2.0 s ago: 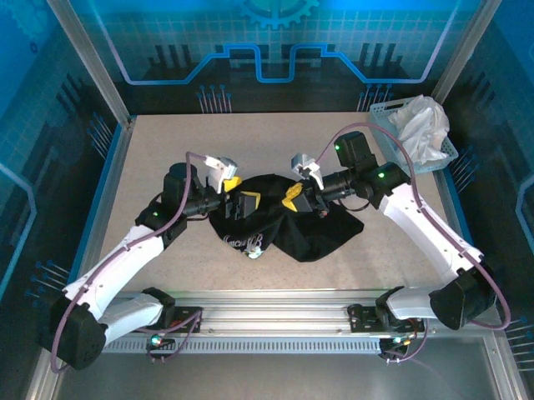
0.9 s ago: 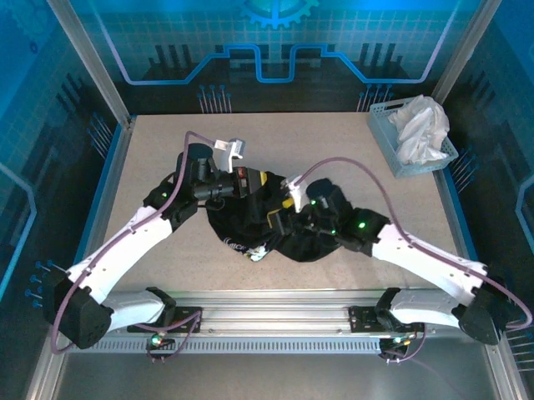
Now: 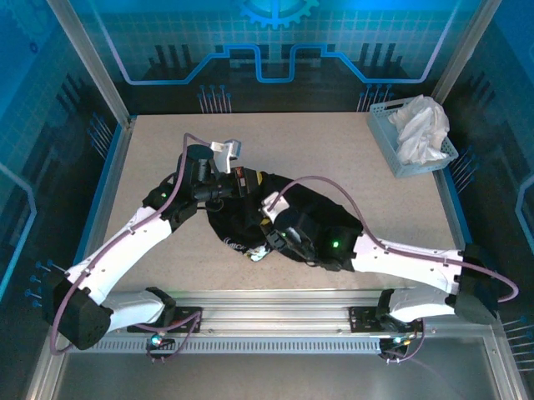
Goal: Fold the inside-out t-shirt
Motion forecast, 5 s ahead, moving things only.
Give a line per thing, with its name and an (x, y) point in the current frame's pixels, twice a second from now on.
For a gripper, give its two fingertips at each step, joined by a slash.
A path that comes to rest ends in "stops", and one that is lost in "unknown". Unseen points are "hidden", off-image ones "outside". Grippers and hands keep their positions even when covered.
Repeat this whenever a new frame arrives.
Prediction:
robot's left gripper: (260, 177)/(261, 177) (256, 177)/(256, 177) (236, 172)/(237, 172) (227, 185)/(238, 184) (246, 196)/(255, 195) (253, 185)/(253, 186) (258, 188)/(258, 188) (258, 191)/(258, 191) (258, 193)/(258, 193) (252, 187)/(252, 187) (251, 184)/(252, 185)
robot's right gripper: (266, 221)/(272, 216) (273, 203)/(273, 203) (273, 201)/(273, 201) (273, 201)/(273, 201) (274, 201)/(274, 201) (301, 199)/(301, 199) (303, 202)/(308, 198) (280, 213)/(285, 203) (275, 221)/(276, 219) (290, 222)/(290, 222) (287, 213)/(287, 213)

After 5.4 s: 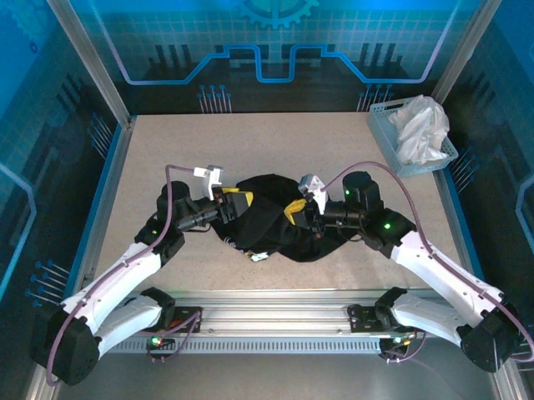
black t-shirt: (283, 218) (283, 218) (283, 218) (283, 218) (283, 218) (284, 218) (276, 206) (265, 163) (262, 197) (262, 210) (262, 210)
robot's left gripper: (244, 191)/(252, 195) (234, 199)/(249, 204) (237, 216)/(253, 215) (214, 204)/(230, 197) (207, 206)/(223, 195) (220, 204)/(223, 201) (217, 172)/(217, 172) (225, 93)/(226, 93) (235, 199)/(236, 199) (230, 225)/(230, 225) (228, 236)/(228, 236)
robot's right gripper: (286, 211)/(286, 211) (280, 206)/(281, 206) (275, 196)/(275, 196) (285, 244)/(287, 239) (265, 181)/(280, 171) (250, 191)/(255, 187) (263, 152)/(263, 152) (283, 96)/(283, 96) (276, 239)/(278, 232) (259, 203)/(270, 192) (265, 203)/(266, 202)

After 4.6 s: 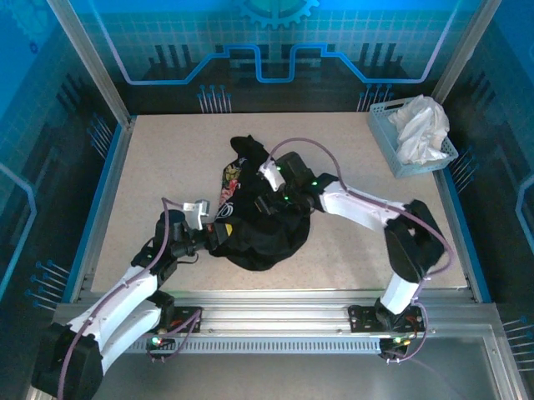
black t-shirt: (262, 210) (262, 210) (262, 210) (262, 209) (268, 204) (274, 205) (277, 210) (276, 210) (275, 210) (272, 211) (270, 212)
robot's left gripper: (230, 228)/(230, 228) (226, 236)/(226, 236) (226, 210)/(226, 210) (227, 208)/(227, 208) (223, 217)/(223, 217) (223, 189)/(227, 190) (232, 202)/(247, 208) (271, 184)/(286, 197) (279, 184)/(279, 184) (271, 188)/(272, 188) (245, 178)/(246, 178)
robot's right gripper: (260, 202)/(273, 192) (267, 200)/(267, 200) (309, 158)/(310, 157) (255, 205)/(269, 188) (265, 188)/(265, 188) (307, 166)/(307, 166) (300, 172)/(300, 172) (296, 174)/(296, 174) (301, 184)/(319, 175) (277, 210)/(291, 201) (277, 193)/(278, 192)

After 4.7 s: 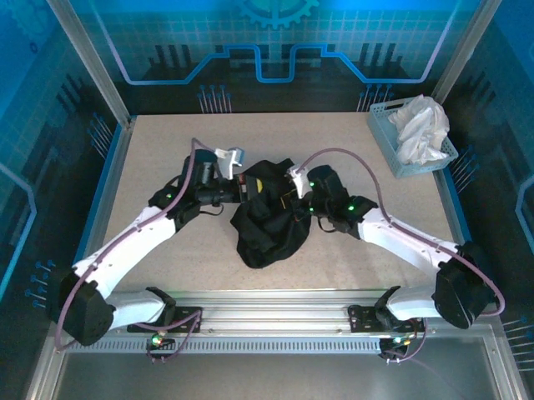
robot's left gripper: (260, 185)/(261, 185) (243, 176)/(247, 176) (236, 192)/(252, 197) (257, 199)/(265, 203) (243, 187)/(245, 187) (227, 185)/(239, 188) (246, 199)/(257, 202) (247, 193)/(259, 195) (265, 192)/(265, 192) (262, 188)/(262, 188) (262, 188)/(262, 188)
robot's right gripper: (284, 197)/(285, 197) (274, 193)/(274, 193) (277, 186)/(277, 185) (277, 188)/(277, 188) (274, 190)/(274, 190) (271, 184)/(271, 183) (272, 183)/(272, 183) (275, 191)/(275, 190) (280, 190)/(281, 188) (293, 184)/(302, 177) (281, 208)/(289, 199)

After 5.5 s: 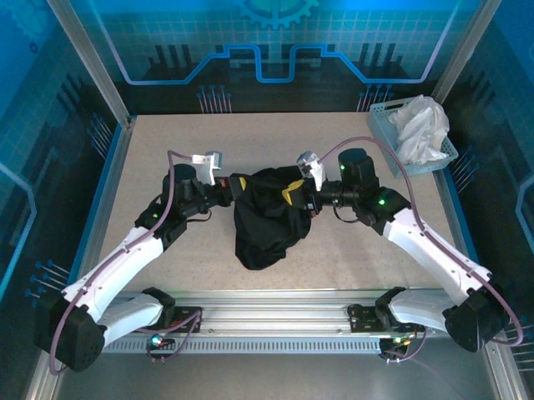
robot's left gripper: (244, 181)/(244, 181) (224, 186)/(239, 186) (244, 205)/(255, 211) (256, 202)/(266, 207) (256, 196)/(265, 200) (259, 198)/(270, 202) (255, 192)/(255, 192) (250, 182)/(250, 182) (250, 180)/(250, 180) (249, 180)/(249, 180) (239, 177)/(239, 177)
robot's right gripper: (284, 193)/(284, 193) (277, 194)/(277, 194) (277, 194)/(277, 193) (277, 193)/(277, 193) (279, 195)/(279, 195) (279, 195)/(279, 195) (285, 188)/(286, 188) (297, 179)/(302, 176) (271, 215)/(279, 203) (266, 219)/(279, 203) (273, 200)/(273, 200)

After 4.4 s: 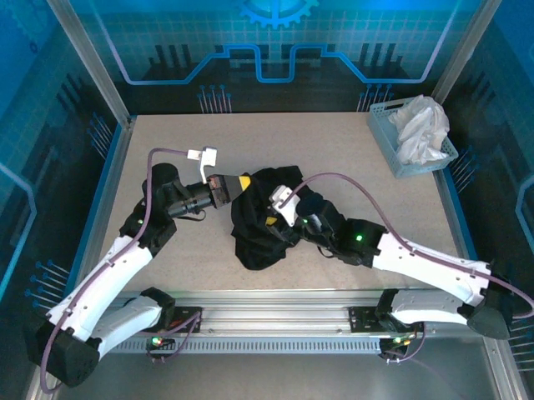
robot's left gripper: (248, 179)/(249, 179) (244, 179)/(244, 179) (232, 175)/(235, 175) (234, 191)/(242, 193) (257, 200)/(261, 199) (268, 192)/(268, 193) (267, 185)/(268, 185) (265, 182)/(265, 182) stops
robot's right gripper: (271, 218)/(282, 204) (274, 199)/(274, 199) (272, 206)/(272, 206) (269, 201)/(269, 201) (270, 199)/(270, 199) (284, 187)/(293, 182) (278, 216)/(286, 204) (253, 228)/(256, 222) (257, 217)/(263, 209) (257, 212)/(266, 202) (271, 198)/(271, 198)

